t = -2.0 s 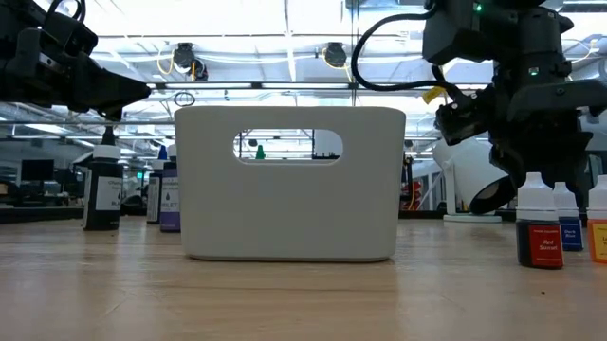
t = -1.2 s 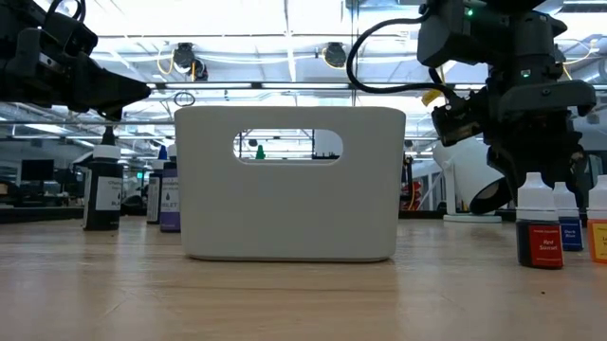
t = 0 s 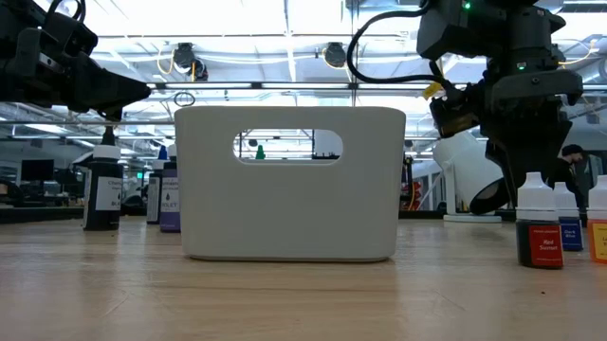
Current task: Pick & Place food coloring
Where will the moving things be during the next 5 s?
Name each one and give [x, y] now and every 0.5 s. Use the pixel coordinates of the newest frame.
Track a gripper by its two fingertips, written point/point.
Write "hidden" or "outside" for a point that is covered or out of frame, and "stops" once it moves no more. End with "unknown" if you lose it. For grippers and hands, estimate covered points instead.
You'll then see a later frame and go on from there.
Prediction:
small white-capped coloring bottle: hidden hidden hidden hidden hidden hidden [385, 110] [339, 110] hidden hidden hidden
robot's right gripper: [519, 197]/[516, 200] [522, 197]/[518, 200] [522, 200]/[519, 203] [524, 203]/[519, 206] [523, 204]/[521, 205] [482, 166]/[480, 168] [377, 87]/[376, 90] [323, 121]/[321, 123] [329, 162]/[327, 164] [339, 194]/[336, 195] [342, 209]/[340, 210]

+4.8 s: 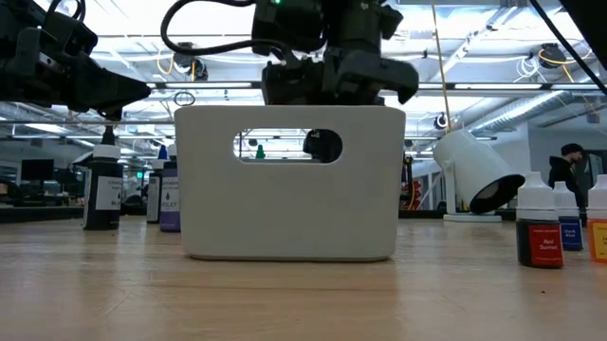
robot's right gripper: [344, 207]/[341, 208] [346, 210]/[340, 212] [339, 190]/[332, 194] [412, 126]/[407, 137] [499, 112]/[493, 114] [583, 139]/[573, 139] outside outside outside outside outside

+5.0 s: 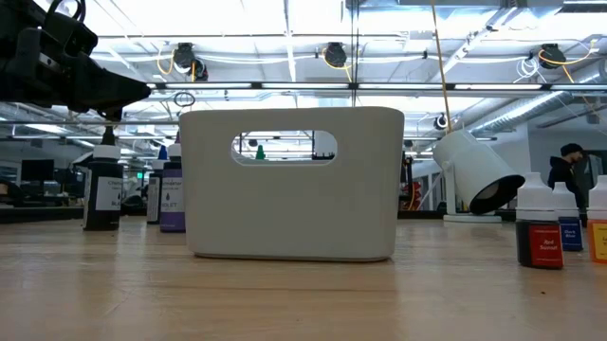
robot's right gripper: outside outside outside outside outside outside outside outside outside [530, 103]/[532, 106] [339, 60]/[340, 63]

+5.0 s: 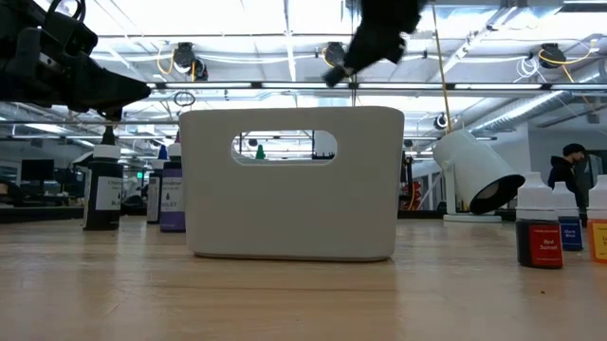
white plastic basket: [292, 184] [292, 184] [292, 184] [291, 184] [292, 184] [292, 184] [291, 184] [290, 184] [294, 184] [307, 185] [310, 185]
dark food coloring bottle: [340, 73] [294, 62] [318, 113] hidden hidden hidden hidden hidden hidden hidden hidden
robot's right gripper: [339, 60]/[340, 63] [296, 53]/[296, 56] [323, 105]/[323, 107] [368, 177]/[367, 178] [371, 194]/[370, 195] [370, 194]/[369, 195] [367, 201]/[366, 202] [373, 209]/[372, 209] [370, 209]/[368, 210] [367, 202]/[366, 203] [369, 178]/[368, 181]

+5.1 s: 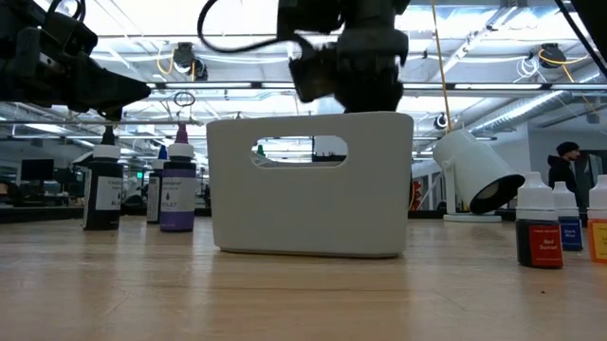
robot's right gripper: [369, 164]/[369, 168] [468, 66]/[470, 72] outside/[548, 5] outside outside outside outside outside outside outside outside

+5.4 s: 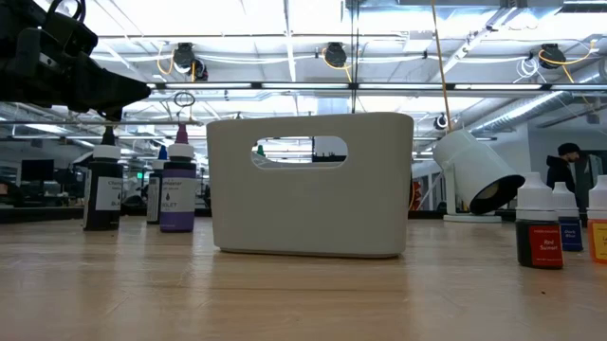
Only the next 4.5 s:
orange food coloring bottle: hidden hidden hidden [415, 60] [334, 58] [297, 62] [307, 132] hidden hidden hidden
robot's right gripper: outside outside outside [410, 41]/[411, 47] [327, 36]/[328, 41] [294, 51]/[296, 54] [309, 139]/[309, 141] [306, 184]/[306, 184] [320, 205]/[320, 204] [312, 206]/[311, 205]

